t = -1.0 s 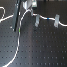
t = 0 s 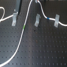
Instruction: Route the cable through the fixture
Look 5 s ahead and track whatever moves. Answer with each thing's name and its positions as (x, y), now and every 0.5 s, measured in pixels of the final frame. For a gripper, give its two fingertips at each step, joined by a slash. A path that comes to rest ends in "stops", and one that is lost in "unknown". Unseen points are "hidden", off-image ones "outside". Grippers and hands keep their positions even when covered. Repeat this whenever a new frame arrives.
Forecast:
white cable with colored tape marks: (29, 28) (30, 27) (30, 27) (30, 27) (30, 27) (30, 27) (29, 27) (29, 27) (30, 28) (30, 29) (30, 29)
robot gripper: (36, 3)/(37, 2) (38, 4)/(39, 4) (38, 4)/(39, 4) (37, 4)/(38, 3) (36, 2)/(37, 2) (36, 3)/(37, 2) (35, 4)/(36, 4) (34, 6)/(35, 6) (34, 9)/(36, 9) (35, 10)/(36, 9) (34, 12)/(36, 12)

